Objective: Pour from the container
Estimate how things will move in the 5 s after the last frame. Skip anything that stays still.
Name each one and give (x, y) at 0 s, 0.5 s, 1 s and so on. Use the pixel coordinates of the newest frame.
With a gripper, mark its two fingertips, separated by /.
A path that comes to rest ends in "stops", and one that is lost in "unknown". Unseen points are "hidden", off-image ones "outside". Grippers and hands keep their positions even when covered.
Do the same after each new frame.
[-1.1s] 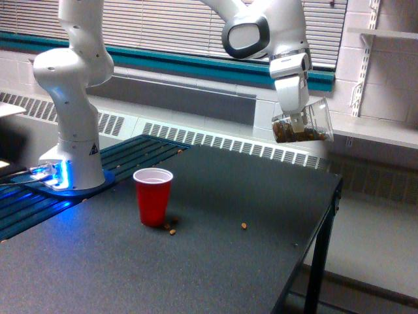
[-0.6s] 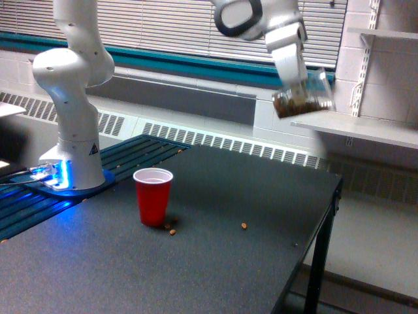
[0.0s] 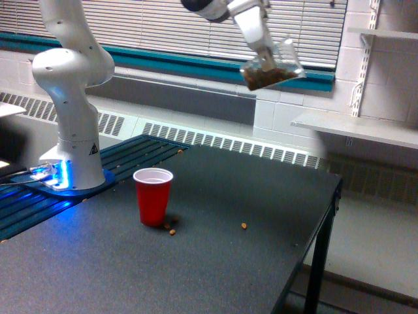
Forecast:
clear plastic cup: (272, 67) (242, 62) (220, 98) (205, 108) (195, 113) (185, 118) (175, 121) (163, 116) (151, 115) (143, 115) (140, 117)
brown almonds: (267, 78) (237, 74) (215, 108) (199, 118) (189, 122) (179, 126) (169, 128) (158, 123) (146, 122) (138, 121) (137, 123)
gripper: (271, 68)/(272, 69) (241, 66)/(242, 67) (222, 100)/(223, 100) (205, 112)/(206, 112) (195, 112)/(196, 112) (186, 119)/(187, 119) (174, 123)/(176, 122) (161, 118)/(163, 117) (149, 116)/(151, 116) (140, 116)/(142, 115) (138, 117)/(140, 116)

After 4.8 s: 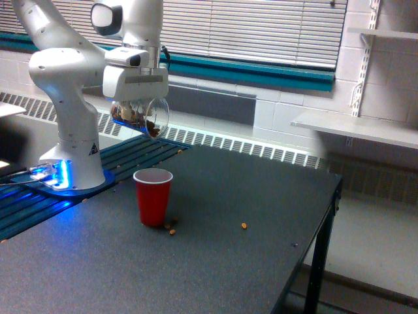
clear plastic cup: (140, 116) (141, 118) (140, 122) (138, 123) (136, 122) (133, 126) (131, 130) (129, 134) (128, 140) (127, 144) (128, 145)
brown almonds: (135, 122) (139, 125) (142, 132) (144, 137) (141, 136) (140, 141) (138, 146) (137, 148) hidden hidden hidden
gripper: (138, 116)/(140, 116) (139, 119)/(141, 118) (138, 125)/(140, 125) (136, 126)/(138, 126) (133, 125)/(135, 125) (128, 128)/(131, 127) (127, 131)/(129, 130) (127, 135)/(129, 135) (125, 141)/(127, 140) (125, 144)/(127, 144) (126, 144)/(128, 144)

